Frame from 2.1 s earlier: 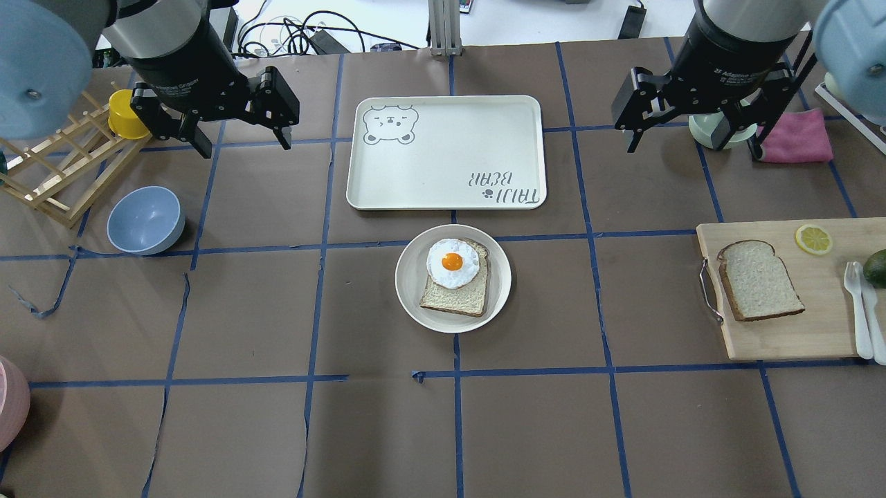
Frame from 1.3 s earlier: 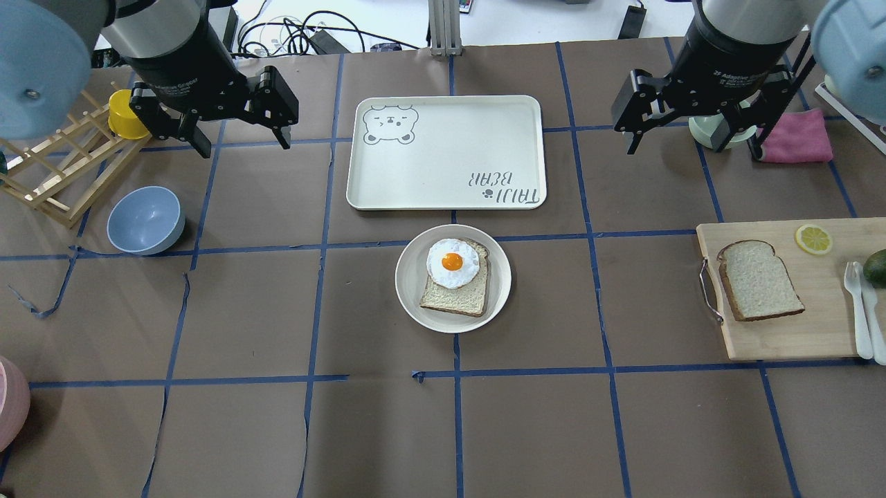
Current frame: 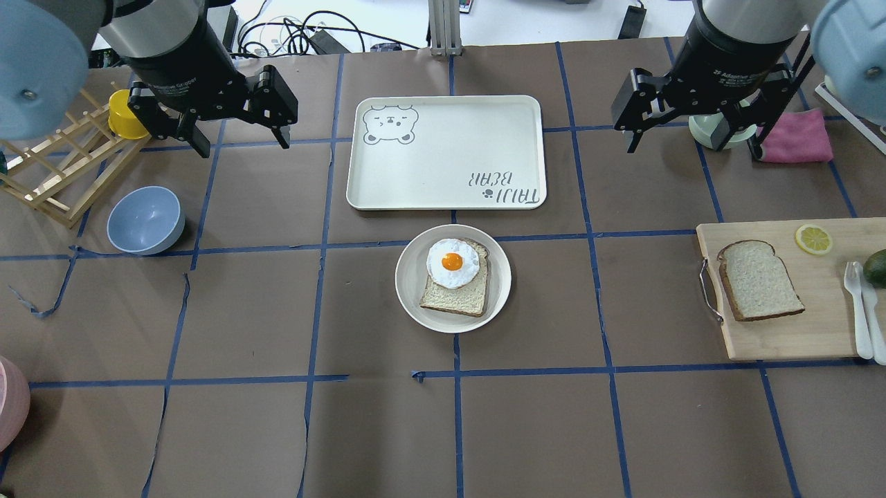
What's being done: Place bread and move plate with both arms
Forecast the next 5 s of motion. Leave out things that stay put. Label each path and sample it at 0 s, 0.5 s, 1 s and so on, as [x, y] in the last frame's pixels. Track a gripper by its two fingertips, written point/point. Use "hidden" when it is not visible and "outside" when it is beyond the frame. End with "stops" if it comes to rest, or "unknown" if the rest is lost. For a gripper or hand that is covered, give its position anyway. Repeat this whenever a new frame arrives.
robot's right gripper: [632, 146]/[711, 145] [631, 146]/[710, 145] [629, 146]/[708, 146] [631, 148]/[710, 147] [633, 150]/[711, 149] [640, 178]/[712, 179] [670, 203]/[736, 208] [693, 219]/[746, 222] [704, 235]/[748, 238] [708, 246]/[743, 248] [710, 251]/[741, 253]

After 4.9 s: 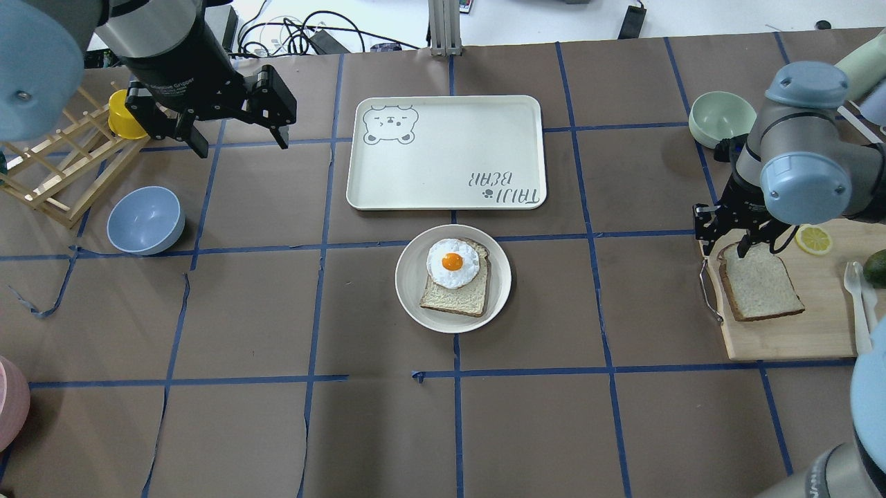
plain bread slice: [759, 281] [759, 281] [759, 281] [763, 279] [764, 280] [766, 275] [755, 260] [704, 236] [589, 232] [473, 260] [447, 275]
robot's right gripper: [708, 250]/[741, 252] [710, 250]/[742, 253] [711, 250]/[738, 252] [722, 252]/[725, 252] [726, 251]/[729, 251] [735, 244]/[737, 244] [737, 215]/[739, 215] [689, 183]/[691, 183] [568, 185]/[570, 186] [461, 219]/[463, 220] [445, 236]/[447, 237]

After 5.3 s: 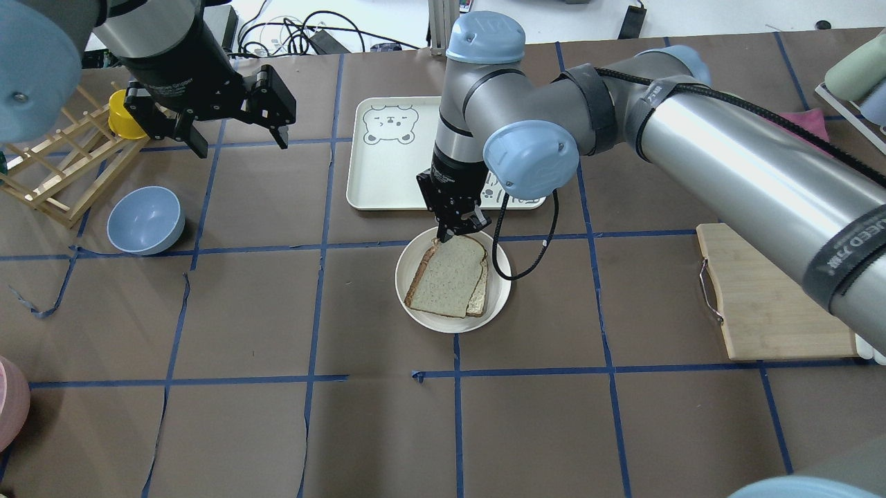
plain bread slice: [446, 277] [454, 273] [460, 268] [460, 268] [460, 268] [460, 268] [460, 268] [460, 268] [460, 268] [459, 246] [458, 221]
round white plate: [453, 278] [453, 278] [453, 278] [453, 278] [453, 278] [453, 278] [453, 278] [453, 278] [453, 278] [451, 256] [450, 232]
bread slice with fried egg: [455, 278] [455, 278] [455, 278] [455, 278] [455, 278] [455, 278] [455, 278] [455, 278] [455, 278] [455, 255] [454, 231]
robot's left gripper: [208, 151]/[282, 143] [208, 152]/[282, 143] [208, 152]/[282, 143] [208, 152]/[282, 143] [223, 166]/[293, 158] [272, 198]/[331, 188] [330, 234]/[381, 222] [366, 267]/[412, 254] [381, 281]/[412, 274] [395, 275]/[398, 274] [394, 241]/[397, 240]
robot's right gripper: [446, 237]/[447, 238] [452, 231]/[453, 232] [453, 209]/[466, 221] [462, 176]/[506, 203] [548, 170]/[612, 183] [591, 172]/[662, 176] [565, 171]/[635, 173] [568, 169]/[639, 169] [588, 156]/[659, 159] [606, 146]/[678, 150] [611, 147]/[684, 151]

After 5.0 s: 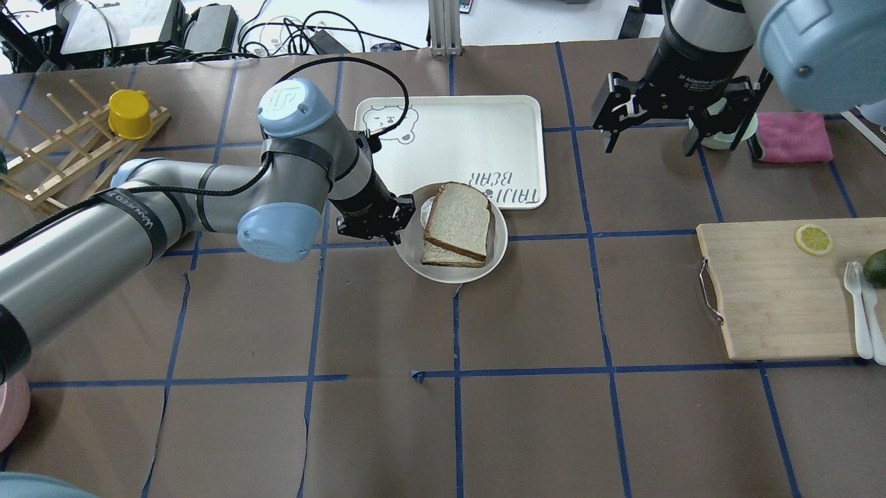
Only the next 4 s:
plain bread slice: [458, 221] [456, 191] [450, 142] stops
round white plate: [450, 232] [447, 203] [442, 153] [447, 152] stops
bread slice with fried egg: [454, 231] [452, 202] [446, 153] [450, 151] stops
robot's left gripper: [394, 241]/[397, 240] [385, 190]/[387, 189] [390, 161]/[391, 160] [399, 157]/[400, 156] [382, 157]/[403, 148] [341, 147]/[391, 129] [286, 169]/[350, 152] [236, 166]/[307, 161] [229, 165]/[301, 163]

